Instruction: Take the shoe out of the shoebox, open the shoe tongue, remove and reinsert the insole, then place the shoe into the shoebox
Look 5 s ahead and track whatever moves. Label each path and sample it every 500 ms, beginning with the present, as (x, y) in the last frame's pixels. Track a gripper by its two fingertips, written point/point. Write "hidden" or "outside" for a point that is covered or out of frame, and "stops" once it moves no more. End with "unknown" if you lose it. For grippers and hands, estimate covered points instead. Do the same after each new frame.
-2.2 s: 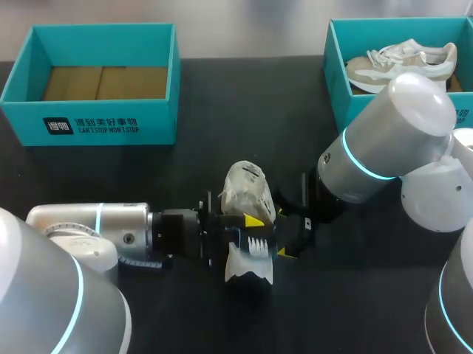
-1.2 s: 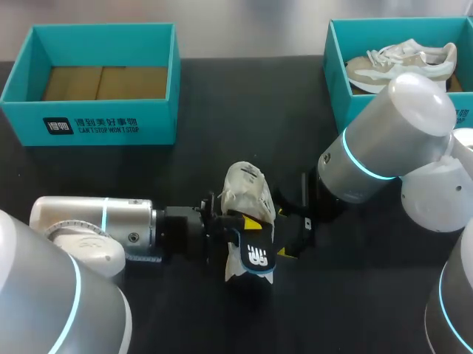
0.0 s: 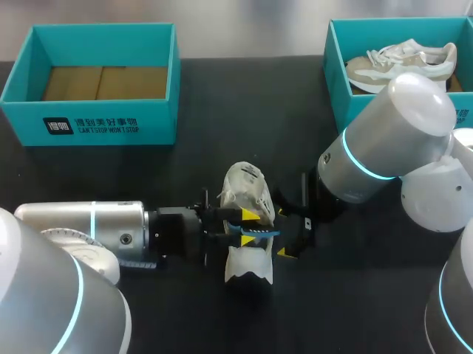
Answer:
robot's left gripper: (257, 215)/(257, 229) (256, 226)/(256, 229) (251, 227)/(251, 229) (253, 224)/(253, 227) (258, 218)/(257, 230) (256, 227)/(256, 230) (255, 229)/(255, 232) (258, 224)/(257, 227) (258, 213)/(256, 232) (258, 226)/(257, 229) (255, 228)/(254, 230)

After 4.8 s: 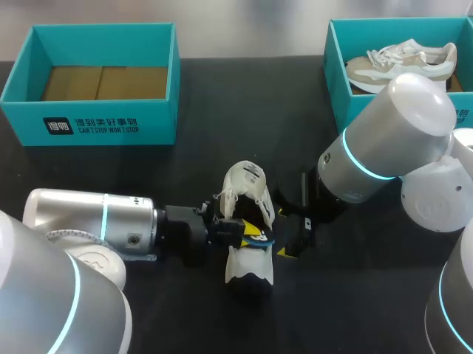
robot's left gripper: (258, 229)/(257, 232) (259, 226)/(259, 228) (260, 215)/(257, 232) (261, 223)/(260, 229) (254, 227)/(253, 229) (260, 225)/(260, 229) (263, 217)/(261, 235) (260, 228)/(260, 231) (266, 225)/(265, 230) (265, 202)/(264, 236) (266, 201)/(264, 230)

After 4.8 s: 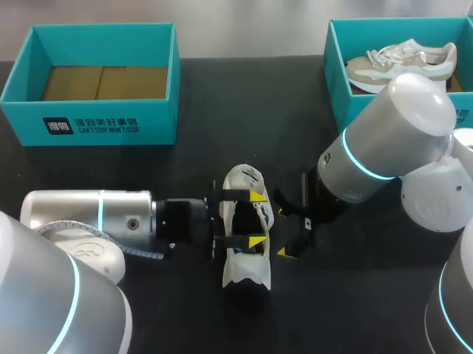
robot's left gripper: (266, 197)/(265, 231) (263, 200)/(259, 231) (243, 195)/(233, 226) (225, 183)/(207, 211) (198, 181)/(176, 201) (193, 180)/(173, 190) (189, 177)/(188, 178) (191, 177)/(190, 177) (210, 202)/(209, 202) (215, 207)/(214, 207) (229, 219)/(228, 219)
robot's right gripper: (280, 249)/(280, 212) (280, 249)/(280, 212) (307, 242)/(306, 206) (325, 235)/(321, 198) (330, 235)/(326, 198) (361, 227)/(357, 190) stops

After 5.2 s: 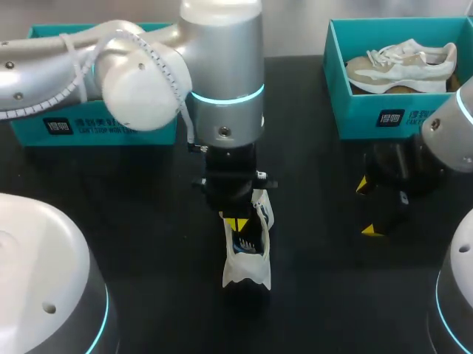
robot's left gripper: (237, 223)/(236, 223) (236, 226)/(235, 226) (233, 232)/(232, 232) (234, 243)/(233, 243) (236, 242)/(235, 242) (240, 252)/(239, 252) (245, 237)/(244, 236) (241, 233)/(241, 233) (241, 233)/(241, 233) (243, 228)/(242, 228) (245, 233)/(245, 233)

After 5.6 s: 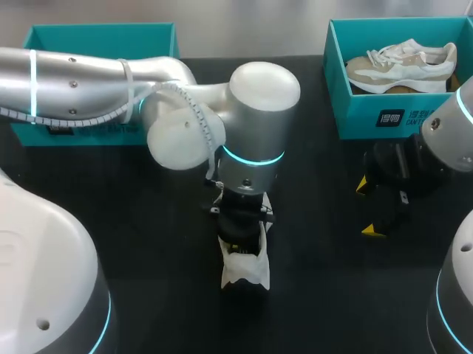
robot's left gripper: (230, 240)/(229, 240) (237, 240)/(236, 240) (246, 251)/(245, 251) (249, 259)/(249, 258) (245, 252)/(244, 252) (248, 235)/(247, 235) (245, 233)/(244, 234) (256, 229)/(230, 231) (265, 217)/(224, 223) (266, 203)/(224, 208) (261, 177)/(219, 181)

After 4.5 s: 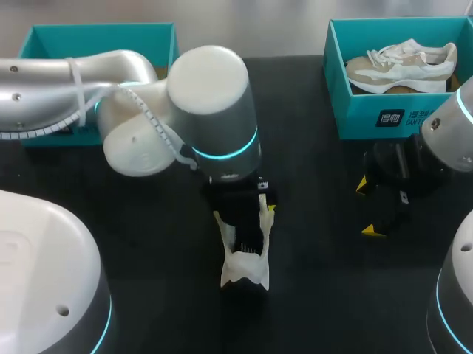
robot's left gripper: (266, 203)/(224, 208) (261, 177)/(219, 181) (255, 153)/(214, 157) (260, 150)/(230, 152) (257, 164)/(243, 165) (250, 191)/(241, 191) (250, 198)/(240, 199) (248, 218)/(238, 219) (249, 225)/(240, 225) (245, 227)/(235, 228) (248, 213)/(213, 223)

